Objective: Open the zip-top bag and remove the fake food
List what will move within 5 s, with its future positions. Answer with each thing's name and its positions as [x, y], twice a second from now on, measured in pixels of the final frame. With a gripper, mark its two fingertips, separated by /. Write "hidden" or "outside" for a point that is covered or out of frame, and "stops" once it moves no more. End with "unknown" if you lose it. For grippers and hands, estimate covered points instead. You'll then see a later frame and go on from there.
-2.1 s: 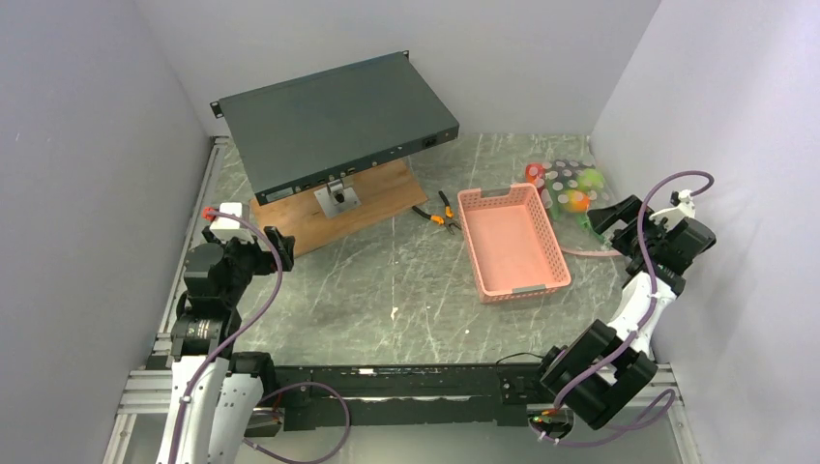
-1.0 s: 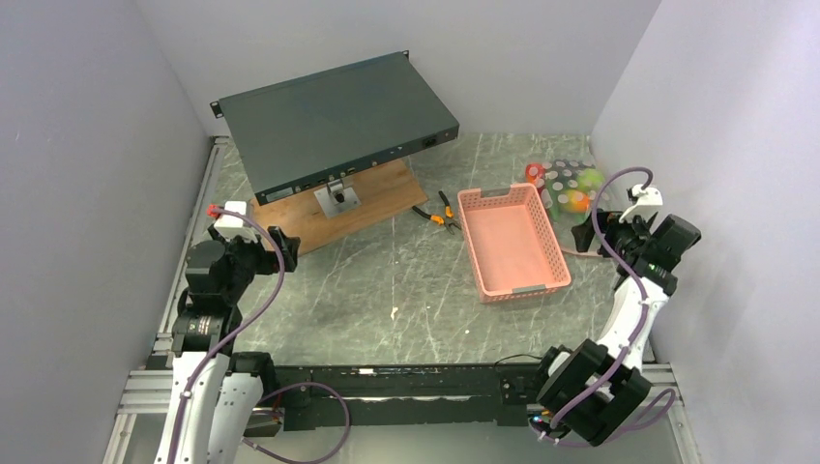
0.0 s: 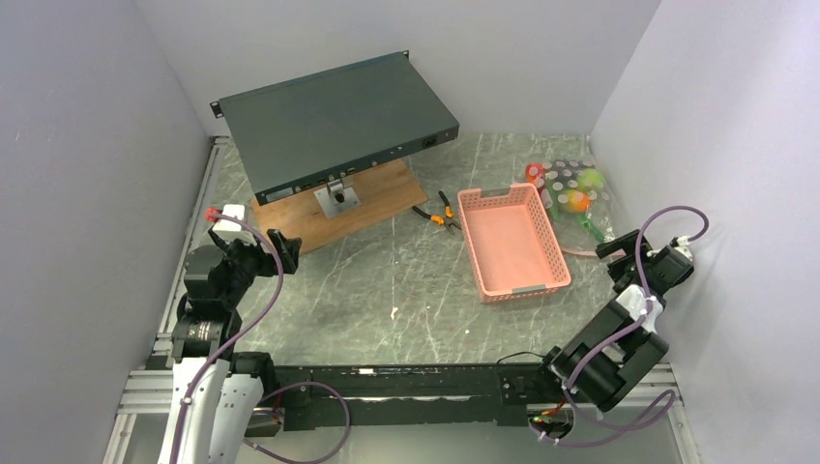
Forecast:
clear zip-top bag with fake food: [573, 204] [573, 204] [573, 203] [573, 202] [571, 197] [571, 196] [571, 200] [571, 200] [571, 200] [575, 196] [589, 192]
robot's right gripper: [602, 245]/[621, 274] [580, 239]/[599, 263] [584, 244]/[598, 262] [589, 252]/[590, 254] [599, 223]/[600, 223] [610, 174]/[611, 175] [587, 196]/[606, 206] [586, 239]/[605, 267] [584, 229]/[602, 256] [595, 225]/[595, 225] [604, 163]/[605, 163]

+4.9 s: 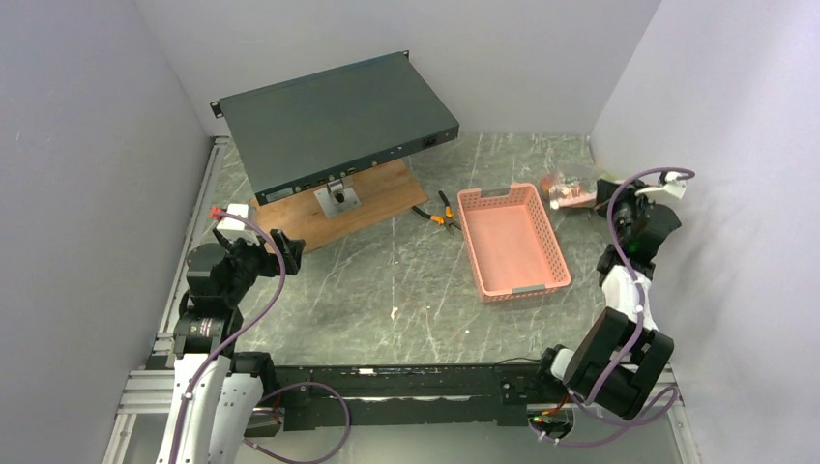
clear zip-top bag with fake food: [584, 192] [589, 173] [563, 158] [510, 208] [489, 209] [467, 233] [438, 236] [425, 249] stops
robot's left gripper: [266, 237]/[302, 240] [266, 237]/[302, 240] [267, 237]/[303, 240] [271, 237]/[306, 242] [275, 237]/[310, 244] [281, 237]/[314, 246] [290, 235]/[321, 249] [327, 250]/[349, 278] [386, 284]/[403, 322] [431, 279]/[441, 306] [439, 266]/[449, 282]
robot's right gripper: [601, 180]/[602, 180] [625, 112]/[626, 112] [563, 118]/[564, 118] [510, 163]/[510, 162] [490, 186]/[490, 185] [462, 199]/[462, 198] [436, 213]/[436, 210] [439, 257]/[443, 234] [453, 270]/[452, 242] stops

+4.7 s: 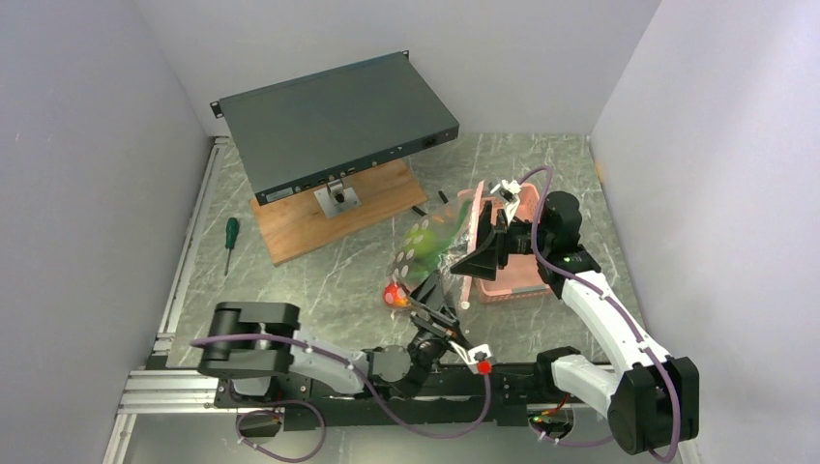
clear zip-top bag with fake food: [436, 251] [426, 248] [416, 247] [404, 259] stops
robot's left gripper: [440, 270]/[452, 291] [429, 265]/[440, 281] [418, 269]/[418, 269] [384, 249]/[384, 249] [386, 248]/[386, 248] [379, 250]/[379, 250] [377, 247]/[377, 247] [378, 248]/[378, 248] [364, 232]/[373, 261] [368, 243]/[368, 243] [366, 241]/[366, 241]
robot's right gripper: [451, 267]/[450, 247] [451, 267]/[450, 247] [452, 271]/[449, 249] [461, 275]/[453, 233] [417, 270]/[398, 226] [375, 256]/[359, 224] [366, 256]/[359, 240] [362, 245]/[361, 242] [363, 239]/[362, 236] stops

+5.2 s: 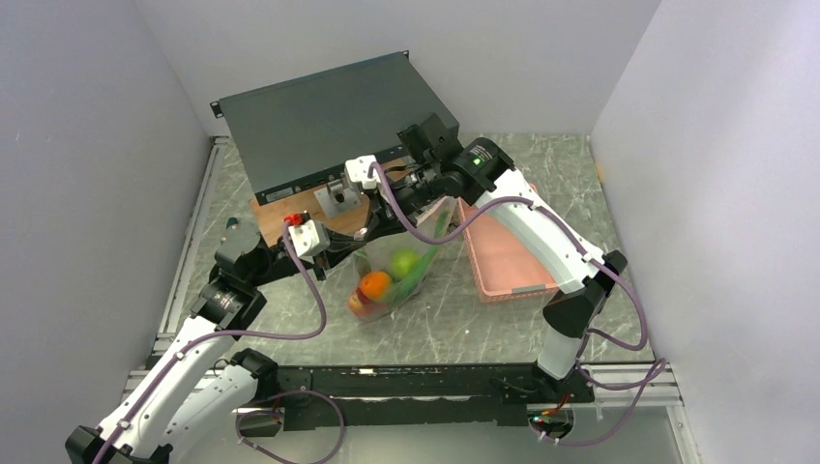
robot's right gripper: [365, 237]/[364, 234] [372, 237]/[371, 233] [382, 233]/[381, 229] [396, 229]/[395, 226] [415, 224]/[415, 221] [431, 222]/[431, 219] [440, 222]/[439, 218] [449, 220]/[448, 217] [461, 220]/[460, 217] [472, 217]/[472, 214] [479, 239]/[478, 196]

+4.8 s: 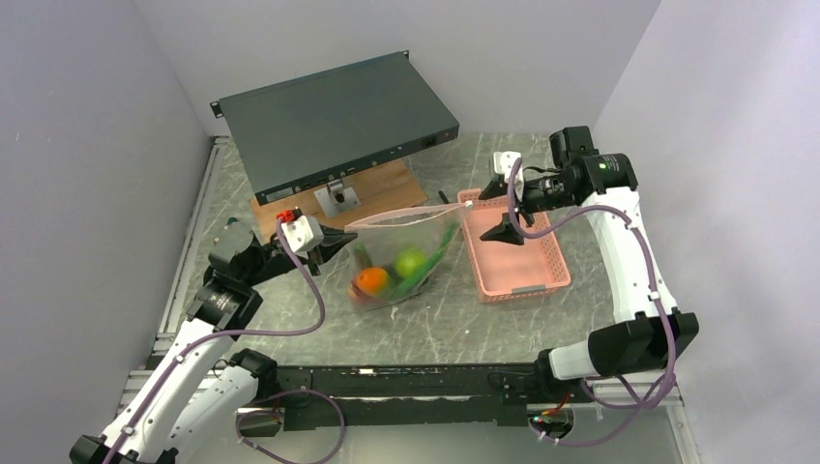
clear zip-top bag with fake food: [402, 255] [405, 265] [406, 271] stops
robot's left gripper: [356, 234]/[356, 234] [364, 238]/[364, 238] [381, 256]/[381, 256] [380, 259]/[380, 259] [378, 259]/[378, 259] [365, 237]/[379, 273] [391, 206]/[412, 227] [418, 238]/[428, 250] [423, 256]/[424, 257] [424, 245]/[424, 245] [427, 250]/[427, 250]
robot's right gripper: [480, 238]/[478, 200] [470, 240]/[468, 205] [450, 236]/[450, 206] [440, 235]/[441, 218] [437, 245]/[437, 239] [435, 245]/[435, 244] [435, 251]/[435, 250] [435, 252]/[435, 251] [435, 251]/[435, 250] [455, 248]/[452, 211] [450, 261]/[447, 246]

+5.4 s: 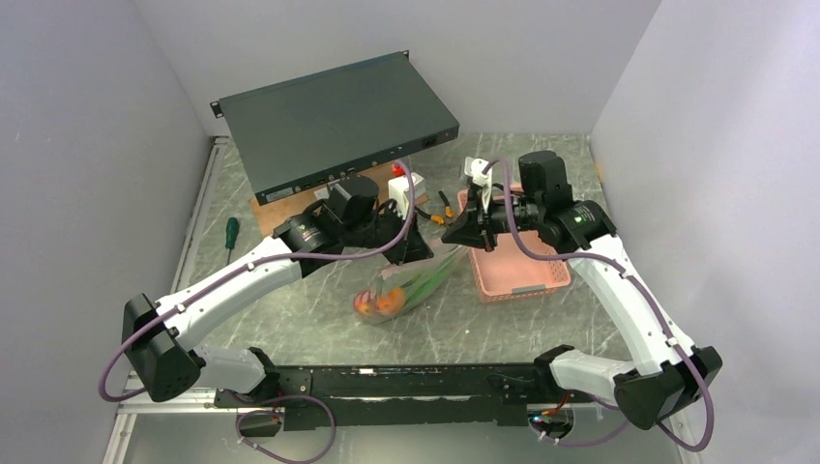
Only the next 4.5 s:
clear zip-top bag with fake food: [407, 278] [415, 266] [416, 243] [421, 250] [426, 261] [430, 261] [429, 264] [426, 268] [422, 265] [418, 263]
robot's left gripper: [433, 255]/[433, 255] [431, 224]/[431, 224] [410, 186]/[410, 186] [420, 262]/[420, 262] [437, 265]/[437, 265] [447, 271]/[447, 271] [450, 278]/[450, 278] [452, 278]/[452, 278] [450, 281]/[450, 281] [445, 288]/[445, 288]
robot's right gripper: [441, 239]/[441, 238] [431, 246]/[431, 245] [429, 219]/[429, 218] [443, 286]/[442, 275] [450, 284]/[449, 265] [453, 281]/[457, 259] [450, 273]/[460, 261] [447, 270]/[461, 256] [444, 271]/[463, 255] [447, 279]/[455, 251]

